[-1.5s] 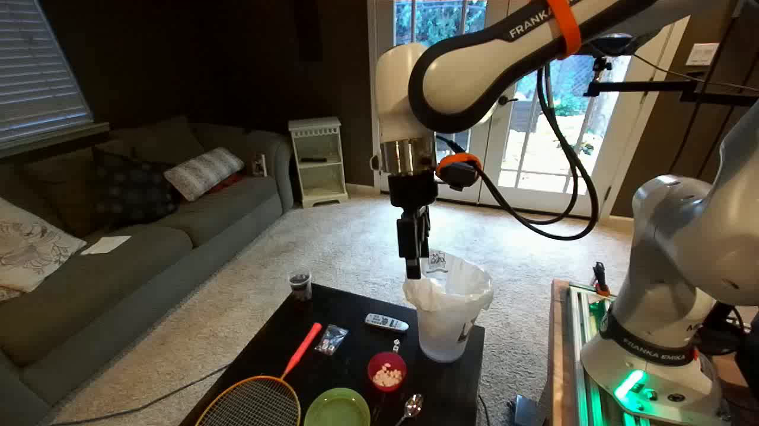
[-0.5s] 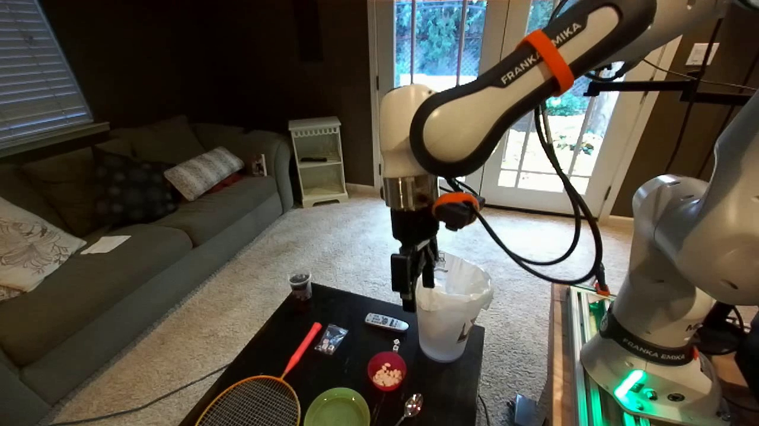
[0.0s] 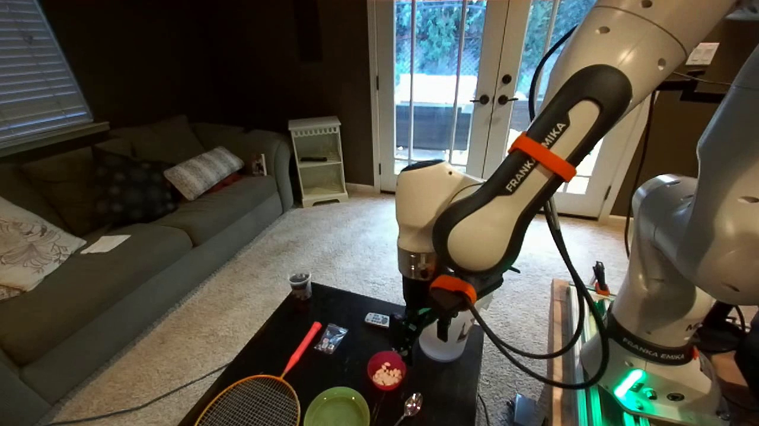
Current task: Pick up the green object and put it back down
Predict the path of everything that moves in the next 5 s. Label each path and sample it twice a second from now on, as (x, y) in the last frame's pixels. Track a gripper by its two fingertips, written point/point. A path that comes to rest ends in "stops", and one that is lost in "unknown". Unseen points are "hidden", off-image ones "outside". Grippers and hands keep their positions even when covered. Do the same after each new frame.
gripper: (440, 338)/(408, 360) (444, 349)/(409, 368) (443, 373)/(405, 384) (428, 410)/(390, 408) outside outside/(396, 421) outside/(397, 415) outside outside stops

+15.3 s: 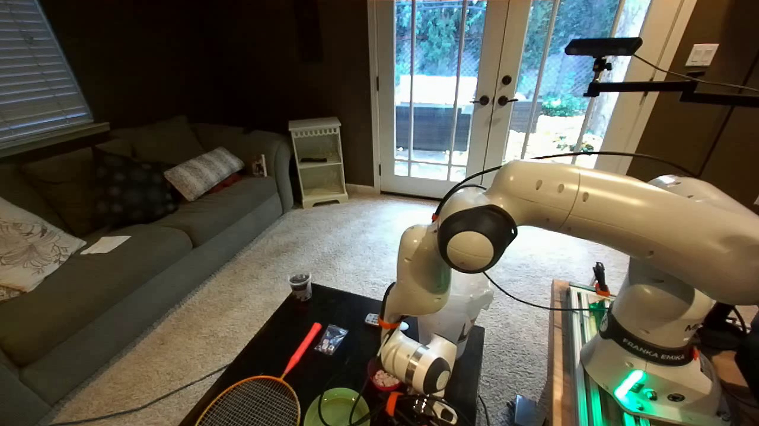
gripper: outside outside outside outside outside outside outside outside outside/(400, 424) outside outside/(389, 422)

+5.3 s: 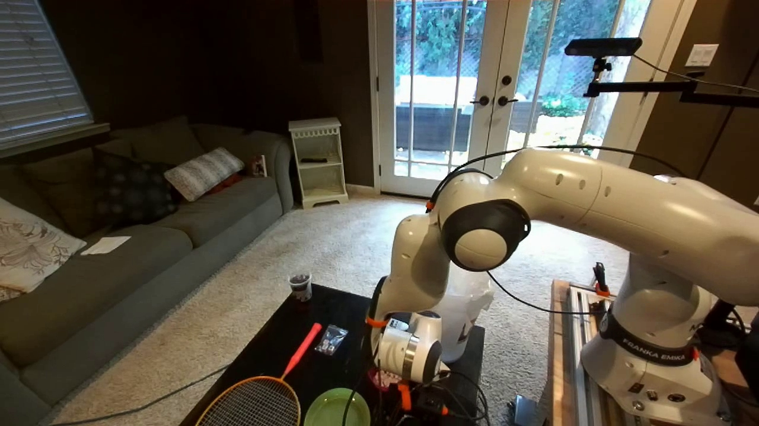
gripper: outside outside outside outside outside outside outside outside (412, 422)/(399, 422) (413, 405)/(401, 403) (413, 397)/(401, 394)

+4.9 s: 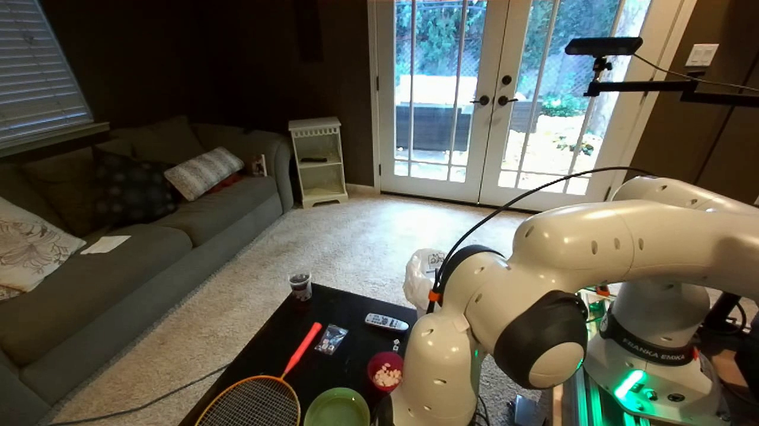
gripper: (412, 398)/(400, 394) (421, 393)/(409, 390) (433, 393)/(421, 389) (447, 391)/(434, 387) (452, 393)/(440, 389) (451, 393)/(439, 389) (454, 371)/(441, 368) (444, 370)/(431, 369) (416, 411)/(403, 411) (400, 405)/(388, 407) (400, 405)/(379, 412)

